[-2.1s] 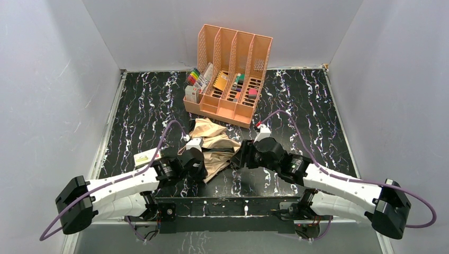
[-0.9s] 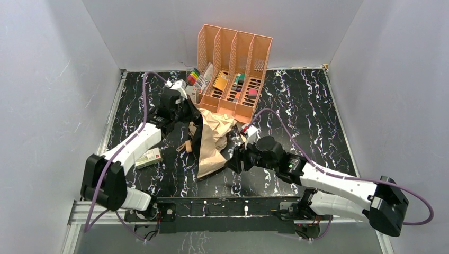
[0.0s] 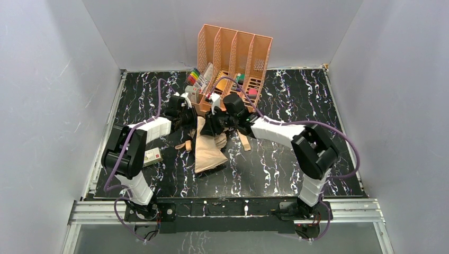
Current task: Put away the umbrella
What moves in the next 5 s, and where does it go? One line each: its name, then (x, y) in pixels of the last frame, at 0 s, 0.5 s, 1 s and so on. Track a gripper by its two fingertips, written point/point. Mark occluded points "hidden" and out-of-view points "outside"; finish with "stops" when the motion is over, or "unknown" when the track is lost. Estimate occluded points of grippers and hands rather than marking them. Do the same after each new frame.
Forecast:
beige folding umbrella: (210, 144) (212, 137) (214, 137) (215, 137) (215, 137) (215, 137) (216, 137) (216, 136) (219, 141) (223, 149) (224, 151)
robot's left gripper: (202, 125)/(204, 125) (191, 123)/(202, 120) (181, 137)/(199, 135) (192, 150)/(208, 152) (192, 144)/(203, 147) (202, 143)/(207, 145) (209, 143)/(209, 144) (213, 148)/(213, 148) (213, 144)/(213, 144) (221, 183)/(222, 184) (223, 194)/(233, 201)
robot's right gripper: (201, 132)/(203, 130) (203, 128)/(206, 126) (211, 126)/(214, 125) (213, 126)/(216, 126) (213, 127)/(216, 127) (214, 128)/(216, 128) (214, 127)/(216, 127) (214, 127)/(216, 127) (214, 129)/(216, 129) (216, 126)/(219, 126) (222, 124)/(225, 124)

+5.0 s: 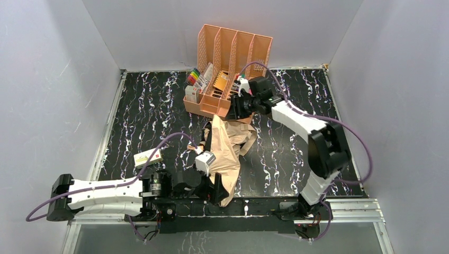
robot's left gripper: (215, 185)/(229, 193) (200, 160)/(219, 165) (195, 131)/(214, 128) (209, 120)/(220, 119) (216, 120)/(220, 119) (215, 125)/(218, 124) (218, 115)/(218, 115) (223, 145)/(224, 146) (218, 183)/(219, 183) (216, 195)/(223, 198) (218, 196)/(226, 199)
robot's right gripper: (225, 119)/(229, 118) (233, 150)/(236, 149) (226, 172)/(230, 172) (228, 173)/(231, 173) (227, 173)/(229, 173) (226, 173)/(229, 173) (222, 168)/(226, 168) (229, 157)/(235, 155) (239, 158)/(245, 157) (225, 160)/(230, 160) (213, 168)/(216, 168)

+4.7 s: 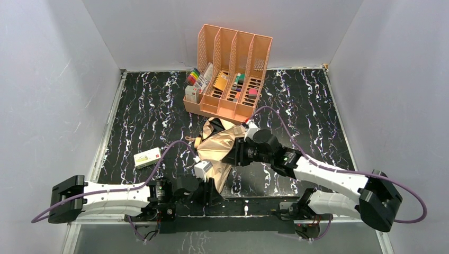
robot's left gripper: (217, 196)/(223, 198) (218, 196)/(226, 199) (213, 179)/(229, 186) (191, 142)/(212, 142) (221, 118)/(235, 121) (230, 125)/(239, 129) (235, 132)/(241, 135) (236, 128)/(237, 128) (223, 117)/(224, 117) (216, 153)/(216, 153) (219, 189)/(223, 192)
robot's right gripper: (222, 160)/(227, 159) (215, 171)/(217, 171) (220, 177)/(222, 177) (222, 177)/(224, 177) (223, 177)/(224, 177) (223, 177)/(224, 177) (223, 177)/(224, 177) (223, 177)/(224, 177) (223, 177)/(224, 177) (222, 177)/(224, 177) (226, 177)/(229, 177)

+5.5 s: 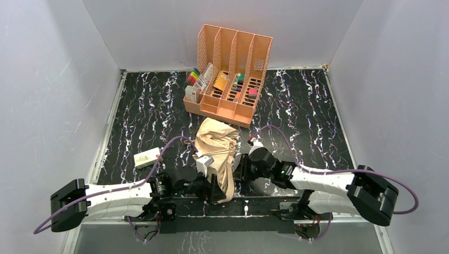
robot's left gripper: (217, 191)/(226, 196) (215, 192)/(226, 198) (215, 194)/(226, 199) (218, 196)/(221, 197) (218, 196)/(220, 197) (216, 196)/(222, 199) (206, 172)/(222, 176) (188, 126)/(206, 122) (202, 129)/(216, 127) (199, 145)/(210, 143) (206, 138)/(210, 137)
robot's right gripper: (232, 174)/(235, 174) (236, 167)/(239, 166) (217, 155)/(218, 155) (210, 159)/(210, 159) (211, 169)/(212, 169) (218, 175)/(218, 175) stops

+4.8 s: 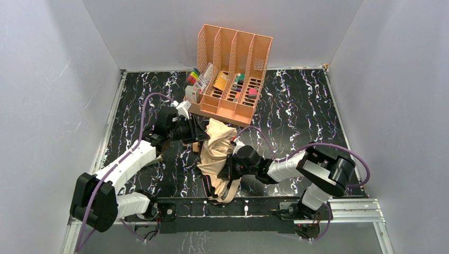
robot's left gripper: (206, 137)/(209, 137) (208, 133)/(209, 133) (208, 119)/(209, 119) (199, 122)/(208, 121) (201, 136)/(208, 135) (208, 132)/(209, 132) (207, 122)/(207, 122) (205, 137)/(205, 137) (221, 177)/(222, 177) (227, 187)/(231, 189) (226, 196)/(227, 196)
robot's right gripper: (218, 176)/(218, 176) (218, 176)/(218, 176) (218, 176)/(218, 176) (218, 176)/(218, 176) (217, 176)/(217, 176) (217, 176)/(217, 176) (217, 176)/(217, 176) (216, 176)/(216, 176) (218, 176)/(218, 176) (233, 170)/(236, 170) (234, 165)/(235, 165)

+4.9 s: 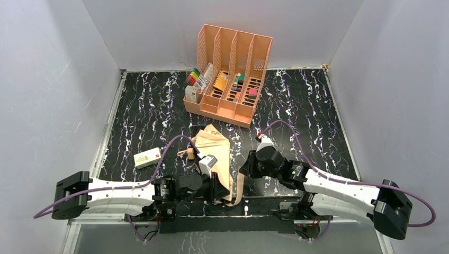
robot's left gripper: (229, 191)/(230, 191) (225, 197)/(229, 199) (224, 199)/(228, 201) (212, 177)/(225, 181) (190, 150)/(208, 148) (189, 136)/(204, 130) (191, 145)/(198, 139) (189, 146)/(196, 141) (189, 146)/(196, 142) (195, 143)/(196, 143) (198, 118)/(198, 118)
robot's right gripper: (240, 170)/(241, 170) (222, 166)/(222, 166) (215, 175)/(215, 175) (219, 177)/(219, 177) (225, 174)/(225, 174) (223, 172)/(223, 172) (223, 172)/(223, 172) (222, 172)/(222, 172) stops

